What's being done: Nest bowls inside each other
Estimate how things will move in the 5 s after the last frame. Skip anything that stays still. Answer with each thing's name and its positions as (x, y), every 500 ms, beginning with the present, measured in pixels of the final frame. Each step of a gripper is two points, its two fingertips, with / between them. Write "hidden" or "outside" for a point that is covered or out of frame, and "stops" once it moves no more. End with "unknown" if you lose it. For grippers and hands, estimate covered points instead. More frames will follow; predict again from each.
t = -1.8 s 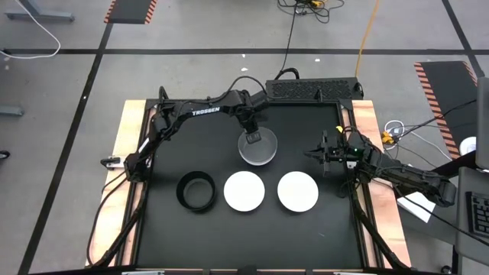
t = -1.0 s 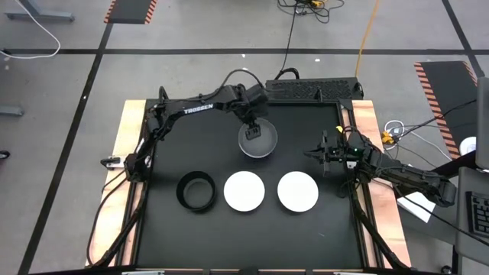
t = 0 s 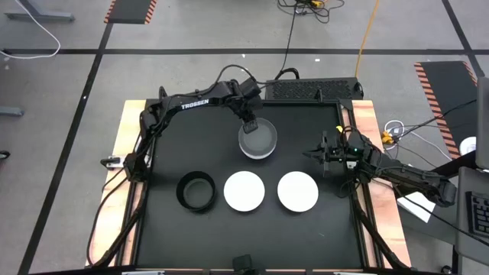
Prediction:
gray bowl: (258, 138) (254, 142) (255, 146) (256, 150) (258, 151) stops
left gripper: (251, 126)/(250, 123) (248, 131)/(247, 128) (248, 135)/(247, 132) (249, 139)/(248, 136) (250, 141)/(249, 138) (251, 142)/(250, 139) (251, 142)/(248, 136) (246, 140)/(242, 131) (228, 138)/(226, 132) (211, 137)/(210, 134) (196, 140)/(195, 138)

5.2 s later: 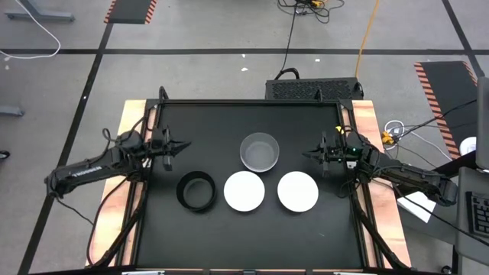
left gripper: (191, 143)/(190, 141) (193, 148)/(193, 147) (193, 150)/(193, 148) stops
right gripper: (302, 154)/(302, 153) (302, 154)/(302, 153) (302, 154)/(302, 153) (303, 163)/(303, 160) (305, 171)/(304, 166) (307, 178)/(306, 172) (308, 181)/(310, 170) (309, 183)/(313, 172) (310, 183)/(313, 176) (308, 179)/(309, 176) (301, 173)/(302, 170)

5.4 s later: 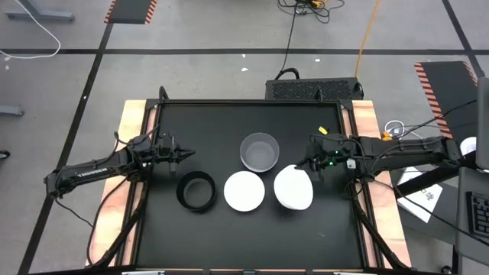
gray bowl: (259, 152) (259, 152) (259, 152) (259, 152) (259, 152) (259, 152) (259, 152) (263, 152) (269, 153) stops
white bowl: (293, 187) (290, 183) (285, 175) (278, 162) (272, 148) (264, 141) (262, 141) (266, 145) (270, 148) stops
right gripper: (295, 168)/(296, 166) (293, 164)/(293, 162) (290, 157)/(290, 154) (282, 144)/(282, 142) (274, 131)/(274, 129) (266, 125)/(267, 122) (266, 127)/(267, 124) (271, 131)/(272, 128) (276, 136)/(276, 133) stops

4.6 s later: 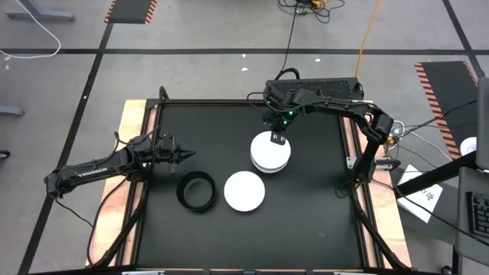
left gripper: (196, 154)/(196, 152) (196, 154)/(196, 152) (196, 154)/(196, 152) (196, 154)/(196, 152) (196, 154)/(196, 153) (196, 154)/(196, 153) (196, 154)/(196, 153) (196, 154)/(196, 153) (196, 154)/(196, 153) (195, 159)/(195, 157) (194, 165)/(195, 163)
right gripper: (276, 138)/(277, 135) (275, 140)/(276, 137) (274, 141)/(277, 134) (273, 139)/(275, 131) (272, 137)/(274, 127) (278, 138)/(279, 130) (293, 147)/(294, 143) (299, 152)/(299, 150) (300, 158)/(300, 157) (300, 162)/(300, 160) (300, 164)/(300, 162)

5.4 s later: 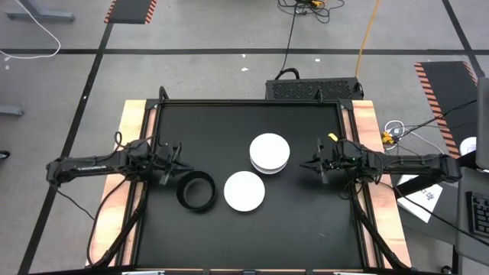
black bowl: (196, 191) (196, 191) (196, 191) (196, 191) (196, 191) (196, 191) (196, 191) (197, 189) (202, 185) (206, 183) (206, 182)
left gripper: (193, 170)/(194, 168) (191, 178)/(192, 175) (189, 184)/(194, 174) (191, 183)/(194, 168) (190, 181)/(190, 166) (186, 182)/(183, 171) (186, 181)/(183, 175) (186, 178)/(185, 175) (192, 171)/(191, 168) (199, 166)/(199, 163) (203, 163)/(203, 160)

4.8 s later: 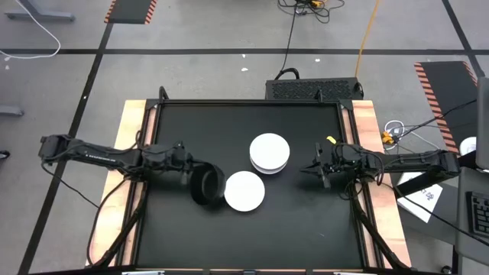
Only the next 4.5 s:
black bowl: (207, 183) (205, 180) (206, 168) (213, 157) (239, 143) (257, 139) (262, 142) (266, 146) (267, 149) (263, 149)
left gripper: (204, 164)/(204, 162) (201, 161)/(201, 158) (201, 150)/(201, 147) (210, 137)/(210, 135) (238, 124)/(238, 122) (255, 120)/(256, 118) (258, 125)/(258, 122) (260, 130)/(260, 127) (260, 136)/(259, 133) (254, 138)/(254, 135)

